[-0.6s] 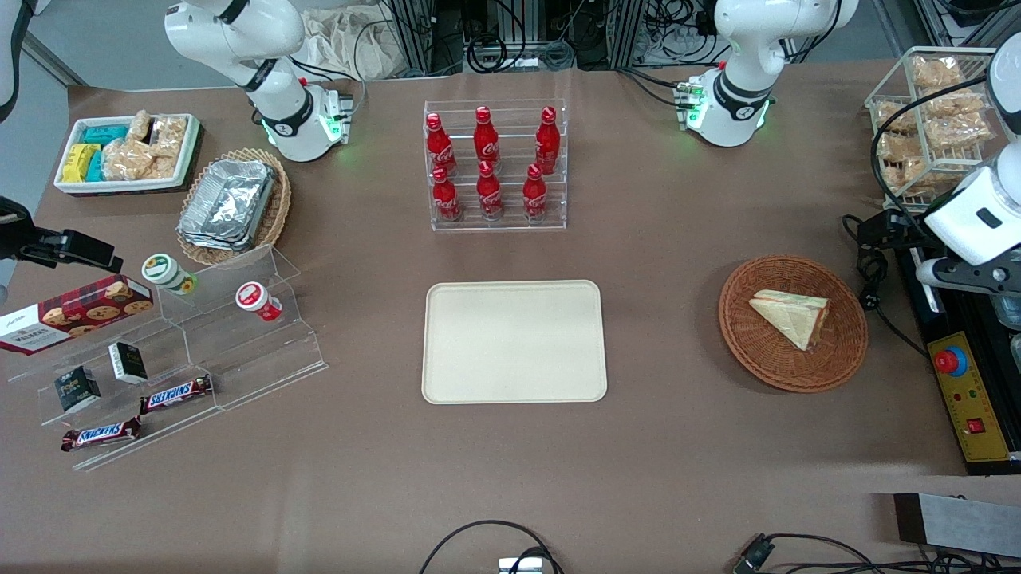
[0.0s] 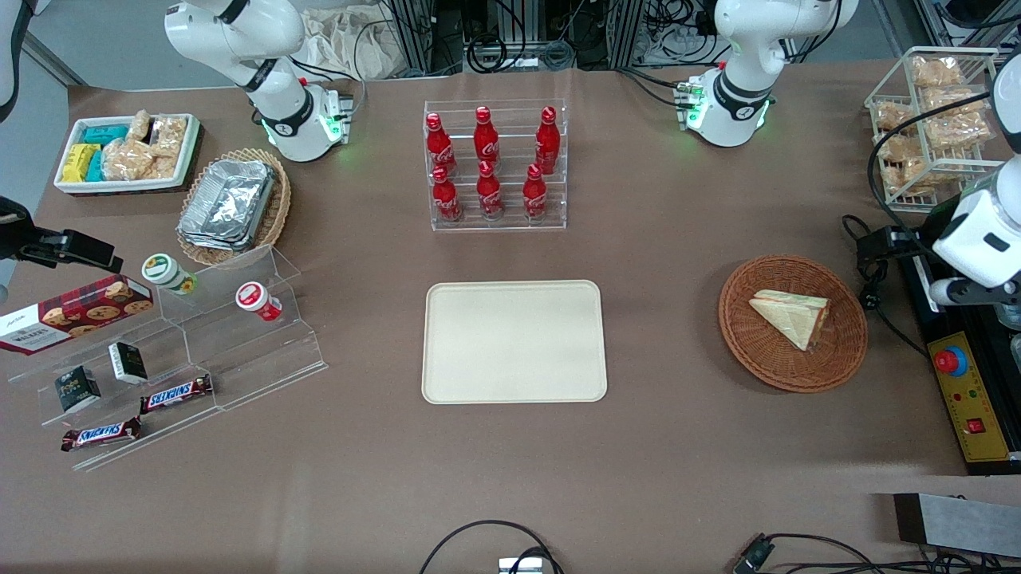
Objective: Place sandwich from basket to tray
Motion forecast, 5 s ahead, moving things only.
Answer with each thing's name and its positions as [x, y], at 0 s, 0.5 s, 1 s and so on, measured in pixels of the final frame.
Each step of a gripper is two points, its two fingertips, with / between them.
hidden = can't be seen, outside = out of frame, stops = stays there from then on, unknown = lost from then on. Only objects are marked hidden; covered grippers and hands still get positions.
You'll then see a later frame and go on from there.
wrapped triangular sandwich: [791, 317] [791, 317] [791, 317] [791, 317] [791, 317] [798, 315] [808, 312] [818, 309] [758, 311] hidden hidden
gripper: [862, 259]/[927, 255] [843, 308]/[884, 279] [802, 315]/[832, 287] [805, 320]/[832, 291] [802, 321]/[827, 292] [795, 324]/[807, 307] [814, 319]/[819, 312] [835, 308]/[843, 302] [694, 313]/[705, 310] [591, 332]/[600, 330] [557, 333]/[569, 332]

